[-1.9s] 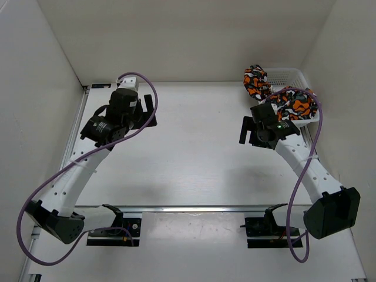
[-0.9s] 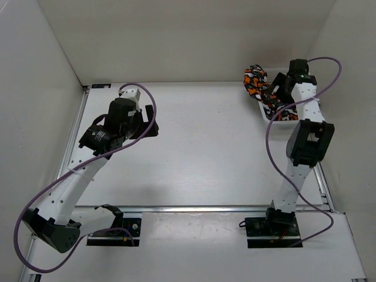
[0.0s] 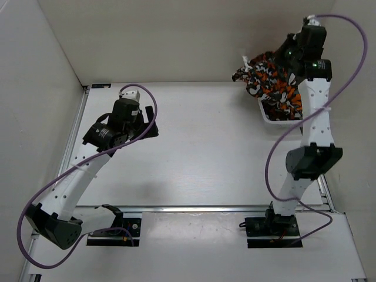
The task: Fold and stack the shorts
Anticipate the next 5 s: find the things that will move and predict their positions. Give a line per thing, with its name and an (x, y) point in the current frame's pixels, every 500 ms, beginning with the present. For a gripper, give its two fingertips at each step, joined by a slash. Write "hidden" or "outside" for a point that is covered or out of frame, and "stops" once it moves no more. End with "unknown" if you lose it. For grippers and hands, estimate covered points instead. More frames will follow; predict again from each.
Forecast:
orange camouflage shorts: (274, 83) (230, 132) (216, 150) (216, 150) (197, 143) (144, 106) (163, 137) (168, 139) (185, 153) (183, 153) (182, 152)
robot's left gripper: (136, 132)/(157, 129) (111, 130)/(132, 122) (138, 153)/(155, 147) (165, 154)/(179, 152) (159, 136)/(159, 136) (134, 93)/(134, 93) (185, 103)/(185, 103) (183, 108)/(183, 108) (219, 139)/(225, 138) (154, 130)/(165, 124) (137, 145)/(153, 136)
robot's right gripper: (272, 56)/(272, 56) (198, 114)/(201, 113) (210, 153)/(229, 154) (185, 177)/(205, 177) (195, 155)/(195, 155) (201, 87)/(204, 87) (224, 129)/(240, 134) (212, 147)/(230, 150) (243, 132)/(260, 141) (236, 147)/(255, 151) (230, 158)/(246, 159)

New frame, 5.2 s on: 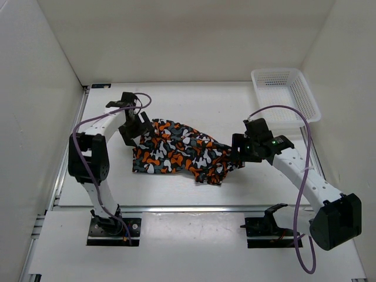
orange camouflage shorts: (182, 152) (182, 152) (182, 152) (182, 152) (182, 151) (180, 137) (181, 93) (195, 123) (194, 125) (194, 125) (195, 119)
robot's left gripper: (138, 146)/(153, 137) (150, 136)/(150, 136) (140, 138)/(155, 129) (143, 140)/(156, 134) (147, 136)/(147, 136) (137, 112)/(137, 112) (109, 70)/(109, 70) (120, 162)/(132, 150) (124, 165)/(138, 152) (137, 156)/(137, 156) (137, 152)/(137, 152)
robot's right gripper: (230, 158)/(245, 159) (235, 161)/(237, 161) (236, 161)/(236, 161) (236, 161)/(236, 161) (236, 161)/(236, 161) (234, 136)/(234, 136) (238, 82)/(238, 82) (235, 153)/(256, 152) (233, 164)/(243, 174) (230, 163)/(235, 176) (230, 163)/(230, 163)

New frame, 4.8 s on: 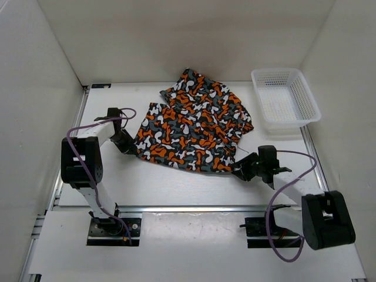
orange camouflage shorts: (194, 125) (197, 107) (183, 115) (174, 140) (173, 151) (178, 142) (183, 142) (196, 156) (197, 161) stops
robot's left gripper: (137, 154)/(137, 154) (134, 123)/(134, 123) (98, 82)/(98, 82) (59, 86)/(59, 86) (123, 73)/(123, 73) (133, 83)/(133, 83) (133, 91)/(133, 91) (155, 160)/(155, 160) (148, 176)/(165, 171) (147, 191)/(157, 187) (156, 175)/(156, 175)
robot's right gripper: (230, 165)/(232, 171) (238, 118)/(238, 118) (246, 105)/(246, 105) (276, 128)/(276, 128) (245, 113)/(245, 113) (231, 109)/(231, 109) (234, 107)/(234, 107) (252, 135)/(252, 135) (250, 143)/(268, 150) (250, 154)/(254, 156) (251, 150)/(251, 150)

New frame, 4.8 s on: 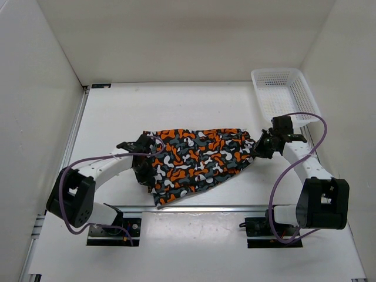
orange camouflage shorts: (197, 162) (202, 164) (205, 166) (204, 166) (203, 166) (203, 166) (195, 160) (185, 157) (176, 158) (169, 158) (167, 157)
robot's left gripper: (154, 185)/(154, 185) (157, 162)/(157, 162) (158, 195)/(166, 193) (153, 174)/(168, 169) (153, 172)/(155, 171) (156, 172)/(156, 172) (164, 161)/(164, 161) (144, 158)/(144, 158) (143, 159)/(143, 159) (145, 157)/(145, 157) (124, 142)/(128, 139)
robot's right gripper: (251, 153)/(251, 153) (254, 140)/(254, 140) (253, 153)/(266, 161) (254, 156)/(267, 167) (255, 160)/(255, 160) (258, 155)/(258, 155) (232, 134)/(232, 134) (195, 146)/(195, 146) (188, 141)/(188, 141) (156, 148)/(162, 145) (169, 147)/(173, 145)

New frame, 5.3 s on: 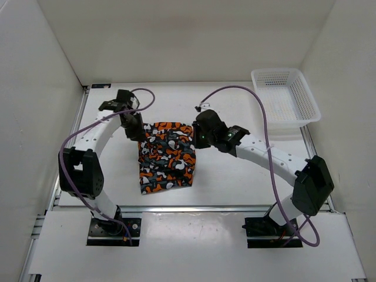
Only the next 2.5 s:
robot's left gripper: (144, 141)/(147, 140) (151, 144)/(151, 144) (146, 133)/(150, 131) (144, 148)/(147, 147) (123, 130)/(141, 124) unknown
robot's right gripper: (192, 142)/(193, 142) (181, 149)/(181, 149) (177, 148)/(181, 147) (181, 169)/(186, 167) (228, 132)/(250, 135) unknown

